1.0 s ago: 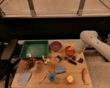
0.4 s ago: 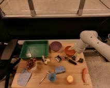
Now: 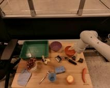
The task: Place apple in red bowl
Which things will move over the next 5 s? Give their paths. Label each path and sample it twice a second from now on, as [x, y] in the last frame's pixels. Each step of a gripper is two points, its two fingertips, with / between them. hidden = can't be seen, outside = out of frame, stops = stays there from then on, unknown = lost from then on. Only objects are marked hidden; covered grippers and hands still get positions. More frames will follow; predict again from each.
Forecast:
red-yellow apple: [70, 79] [70, 79] [70, 79] [70, 79] [70, 79] [70, 79] [70, 79] [70, 80] [71, 81] [73, 71] [73, 60]
robot's right gripper: [76, 61]/[69, 51] [76, 61]/[69, 51] [76, 61]/[69, 51] [76, 62]/[68, 53] [77, 73]/[67, 63] [76, 75]/[66, 65] [76, 81]/[65, 71] outside/[65, 78] [73, 85]/[68, 80] [72, 75]/[71, 74] [72, 59]/[71, 59]

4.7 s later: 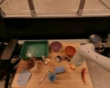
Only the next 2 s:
red-yellow apple: [73, 66] [72, 55] [71, 49] stops
robot's right gripper: [72, 69]/[72, 68] [71, 55]/[71, 54] [73, 52]/[69, 48] [75, 54]/[68, 46] [75, 54]/[68, 46]

